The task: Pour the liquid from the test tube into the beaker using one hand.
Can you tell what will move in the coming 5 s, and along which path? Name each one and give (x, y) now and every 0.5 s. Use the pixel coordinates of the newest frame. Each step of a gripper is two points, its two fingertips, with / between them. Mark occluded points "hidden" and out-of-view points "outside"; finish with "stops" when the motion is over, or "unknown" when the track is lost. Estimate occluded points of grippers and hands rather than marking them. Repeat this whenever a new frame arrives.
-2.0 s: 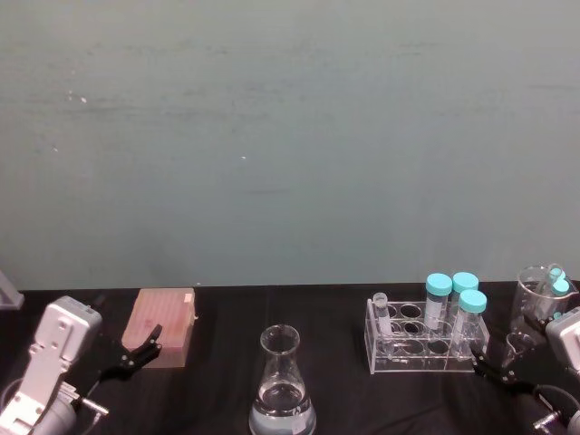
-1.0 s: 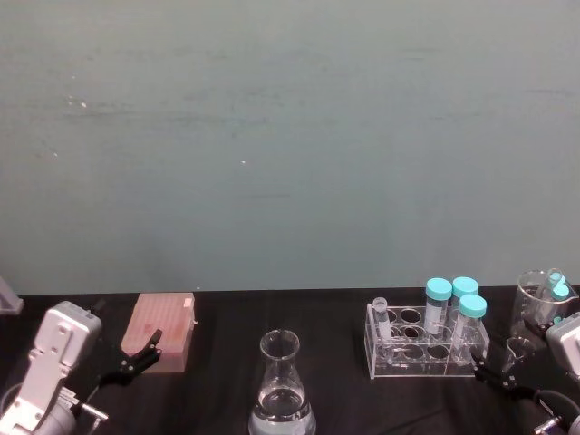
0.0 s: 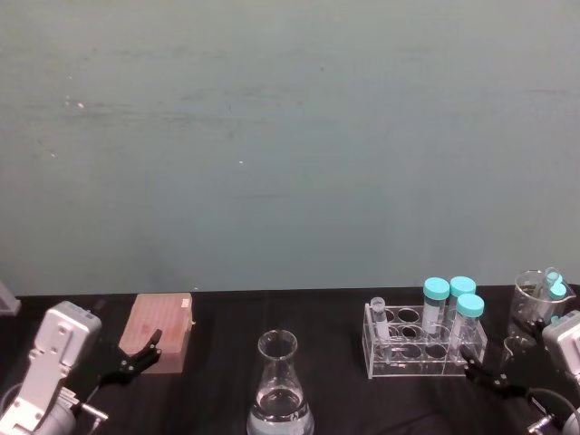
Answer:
right gripper: (463, 349)/(514, 317) (407, 335)/(456, 297) (369, 336)/(416, 297) (351, 332)/(396, 296) (349, 329)/(391, 295) (351, 326)/(389, 295) (355, 322)/(388, 298) (363, 316)/(385, 305) (366, 314)/(384, 308) (370, 312)/(388, 306) (374, 305)/(392, 300)

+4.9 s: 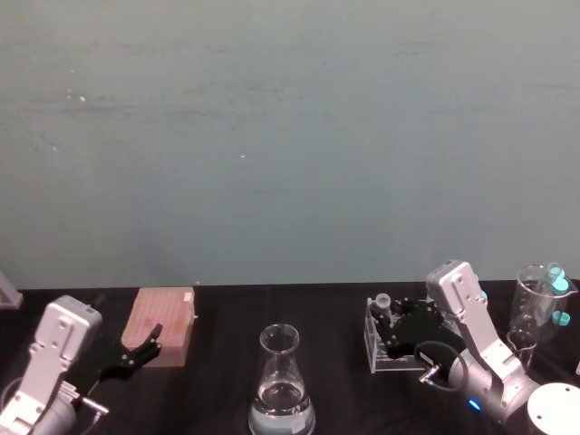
small clear test tube: (387, 324) (388, 311) (387, 295) (372, 290) (353, 293) (340, 296) (330, 297) (322, 295) (318, 291) (314, 292) (310, 294)
right gripper: (373, 308)/(391, 304) (374, 296)/(393, 290) (372, 277)/(391, 269) (351, 275)/(366, 263) (329, 288)/(339, 272) (319, 299)/(322, 282) (310, 306)/(311, 288) (303, 308)/(304, 290) (300, 307)/(299, 290) (299, 310)/(295, 294) (298, 313)/(291, 298)

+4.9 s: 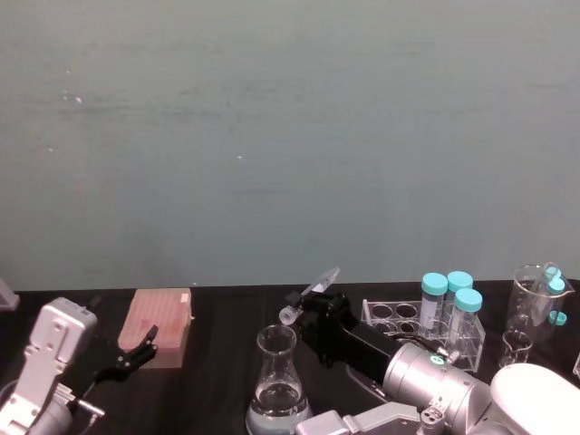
small clear test tube: (310, 294) (308, 294) (306, 295) (305, 296) (304, 297) (305, 297) (329, 280) (359, 287) (374, 292) (386, 295) (395, 298)
right gripper: (298, 313)/(291, 297) (297, 314)/(288, 300) (296, 315)/(286, 302) (295, 317)/(285, 304) (293, 318)/(283, 305) (294, 317)/(284, 304) (312, 293)/(311, 276) (339, 279)/(353, 264) (357, 278)/(374, 265) (372, 278)/(389, 268) (383, 279)/(401, 273)

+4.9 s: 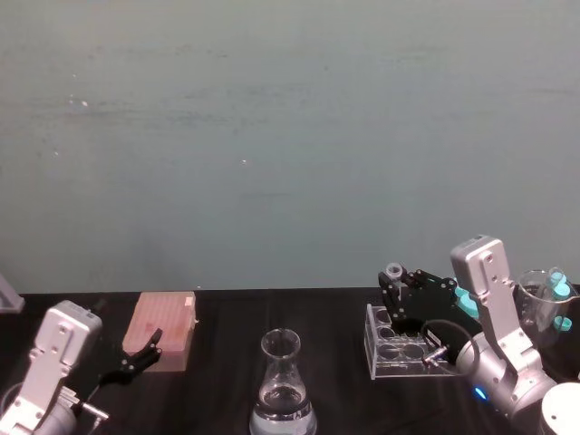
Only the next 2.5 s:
small clear test tube: (395, 297) (392, 303) (390, 308) (387, 314) (386, 321) (384, 328)
right gripper: (383, 278)/(401, 271) (381, 284)/(400, 279) (378, 290)/(398, 287) (375, 294)/(397, 290) (371, 296)/(396, 287) (366, 298)/(396, 283)

